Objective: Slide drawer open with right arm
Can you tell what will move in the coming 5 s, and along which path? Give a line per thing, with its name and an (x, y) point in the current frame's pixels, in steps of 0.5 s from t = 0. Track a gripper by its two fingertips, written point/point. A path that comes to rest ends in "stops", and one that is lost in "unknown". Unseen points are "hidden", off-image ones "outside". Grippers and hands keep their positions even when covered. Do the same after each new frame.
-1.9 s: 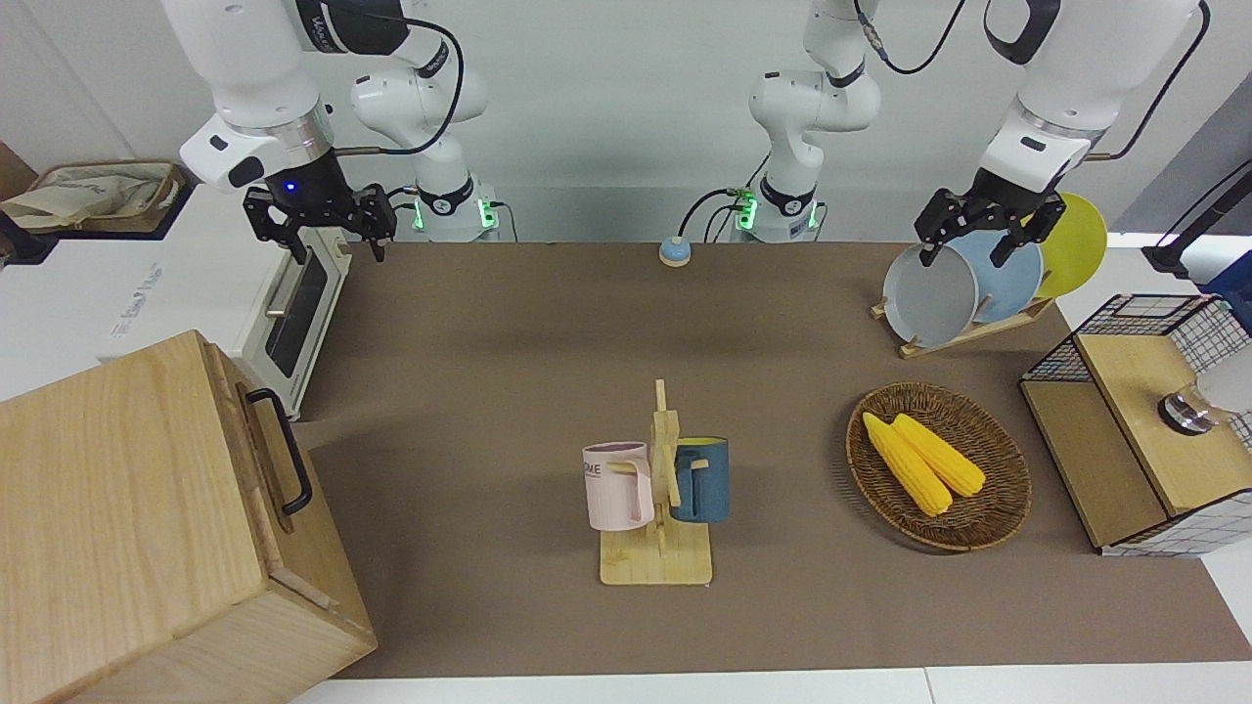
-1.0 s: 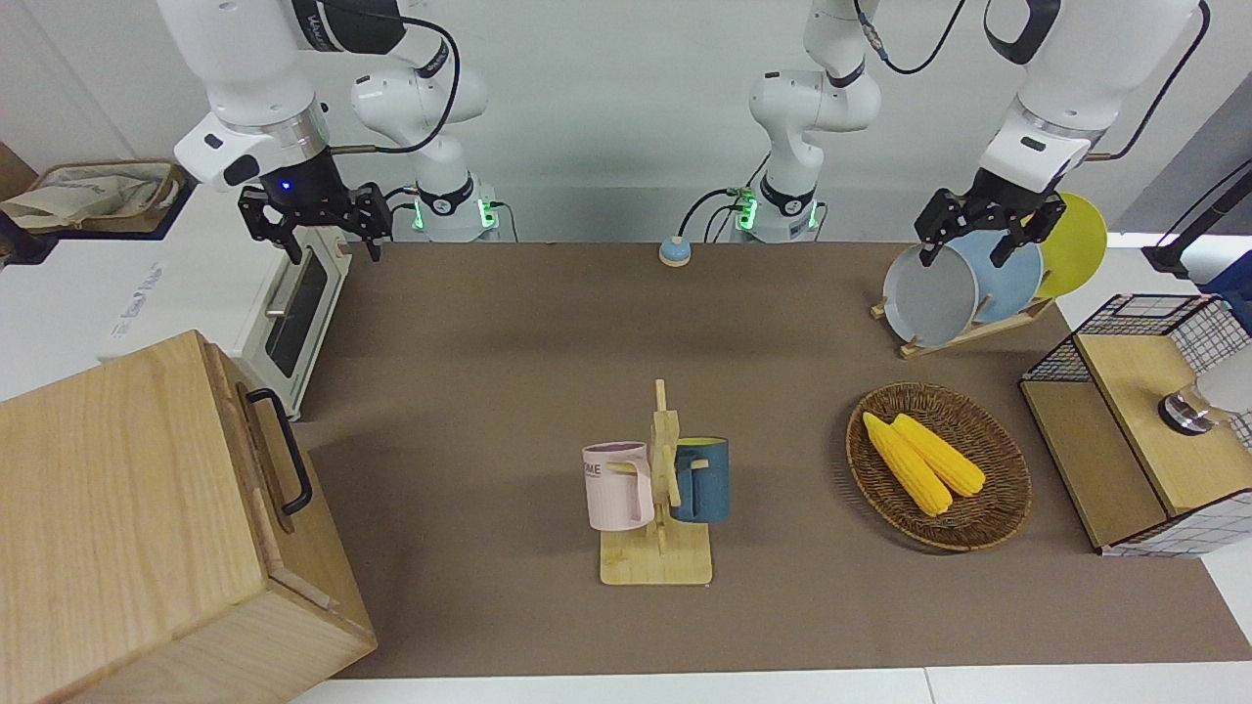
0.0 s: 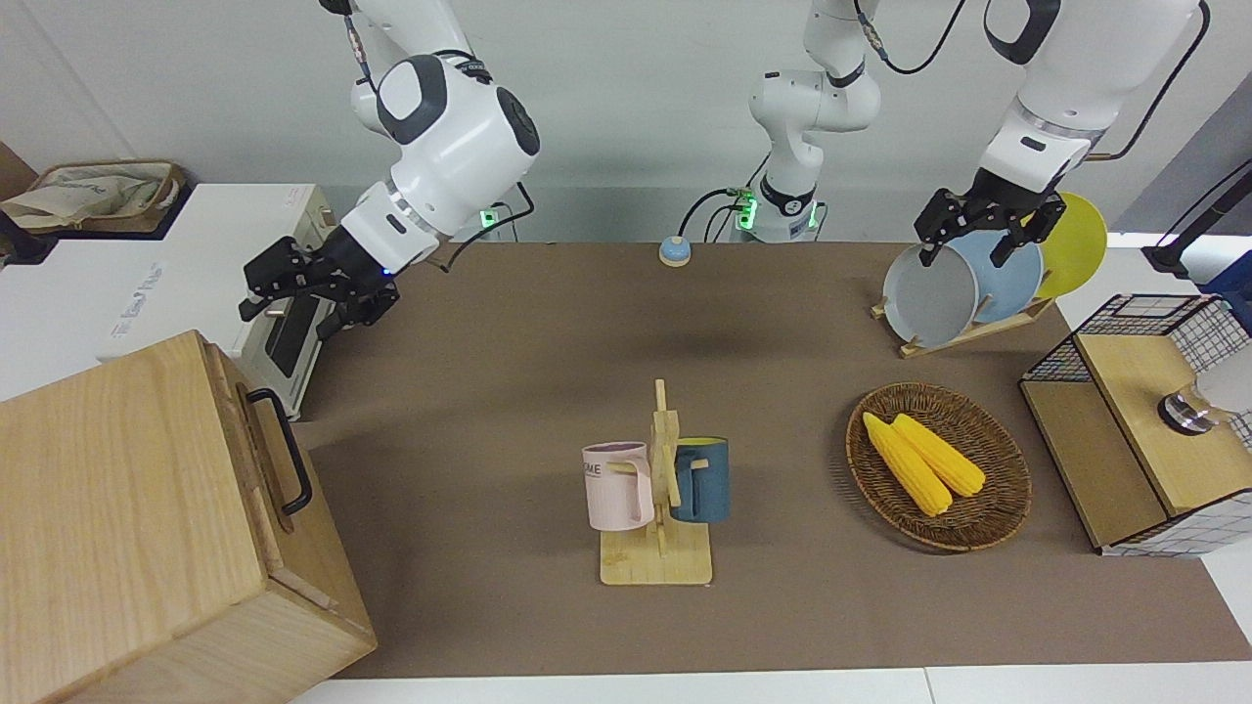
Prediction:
wooden drawer with black handle: (168, 520) (168, 520) (168, 520) (168, 520) (168, 520) (168, 520) (168, 520) (172, 519) (220, 498) (232, 492) (299, 462)
small green box: hidden hidden hidden hidden hidden hidden hidden hidden (230, 467) (240, 461) (309, 432)
left gripper: (243, 317)/(317, 340) (255, 355)/(318, 385) (268, 375)/(309, 417) (271, 393)/(310, 434) (274, 411)/(311, 452) (273, 431)/(299, 462) (269, 448)/(279, 460) (274, 448)/(284, 460) (326, 424)/(336, 438) (338, 418)/(348, 432) (414, 387)/(422, 399)

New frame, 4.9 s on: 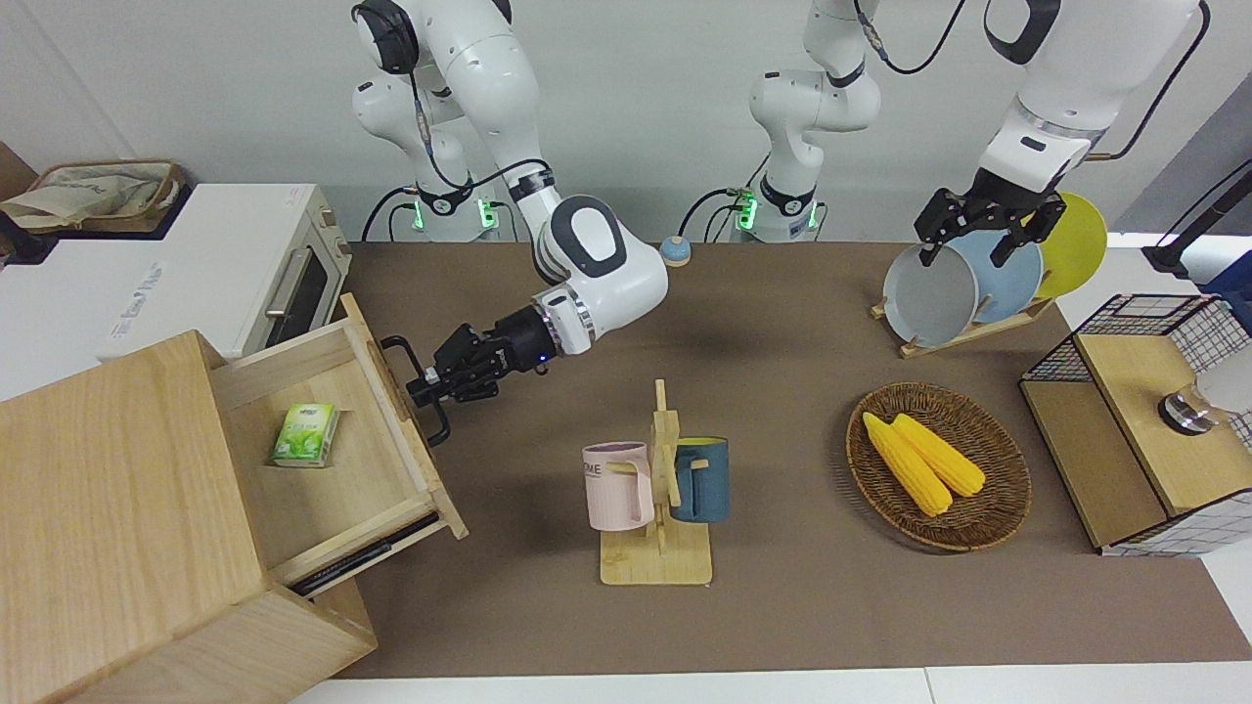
wooden drawer with black handle: (295, 463) (323, 451) (350, 440) (364, 434) stops
small green box: (305, 434) (333, 422) (364, 409) (379, 401) stops
left gripper: (411, 389)/(419, 401) (436, 377)/(444, 390) (467, 364)/(475, 377) (482, 356)/(490, 370) (491, 350)/(499, 367) (490, 345)/(501, 369) (489, 340)/(503, 372) (493, 333)/(511, 372) (515, 316)/(546, 352) (522, 288)/(570, 319) (489, 262)/(554, 287)

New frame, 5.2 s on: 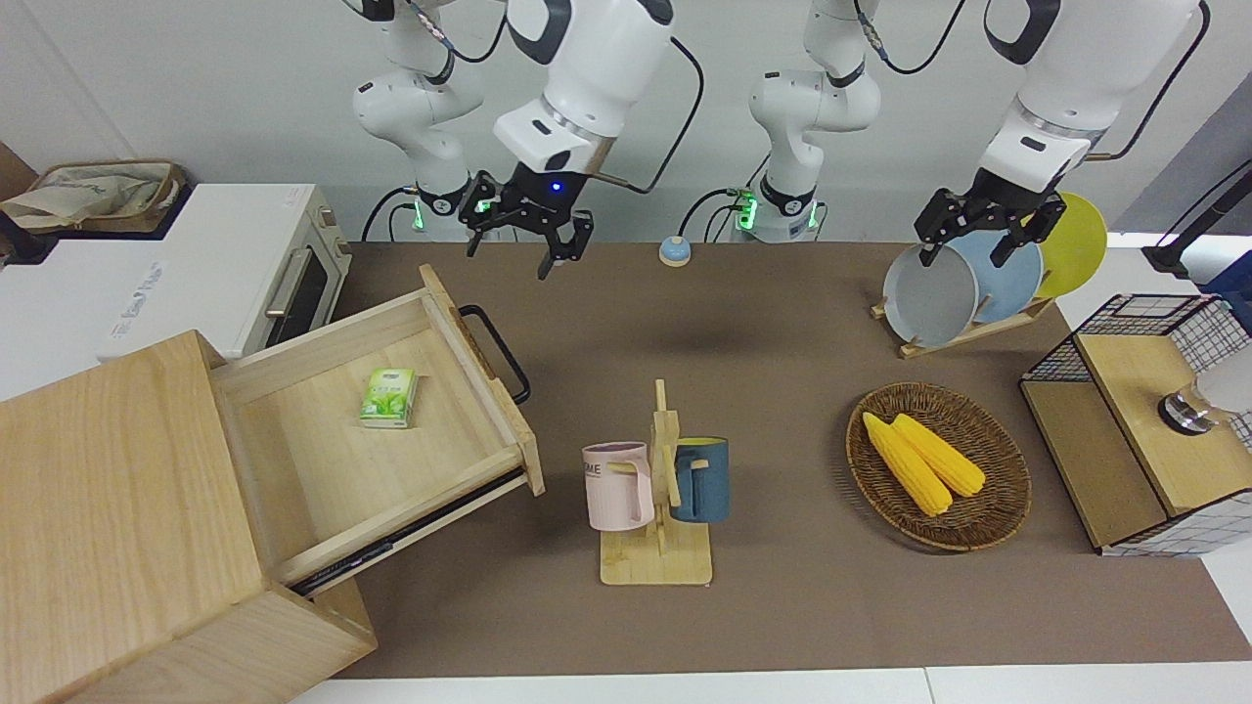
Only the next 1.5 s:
left gripper: (469, 254)/(542, 276) (390, 251)/(468, 266) (335, 268)/(412, 277) (313, 282)/(387, 289)

